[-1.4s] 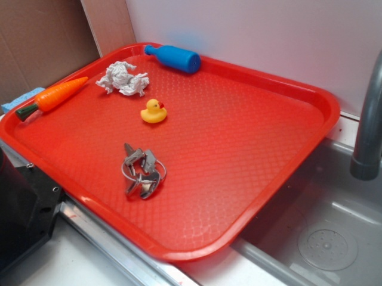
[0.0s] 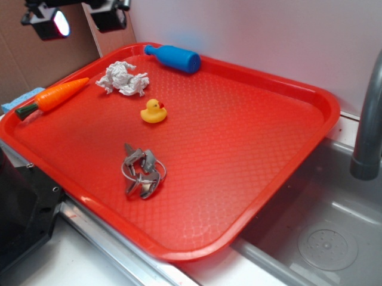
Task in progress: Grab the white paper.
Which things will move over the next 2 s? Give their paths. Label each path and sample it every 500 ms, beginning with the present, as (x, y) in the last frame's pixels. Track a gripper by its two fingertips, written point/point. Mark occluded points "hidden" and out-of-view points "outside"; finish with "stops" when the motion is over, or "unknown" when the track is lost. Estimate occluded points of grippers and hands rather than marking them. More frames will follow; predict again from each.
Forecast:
crumpled white paper: (123, 79) (123, 79) (125, 80) (129, 81) (131, 75)
robot's right gripper: (65, 39)/(110, 31) (94, 63)/(135, 59) (109, 71)/(147, 68) (121, 77)/(141, 76) (123, 74)/(135, 73)

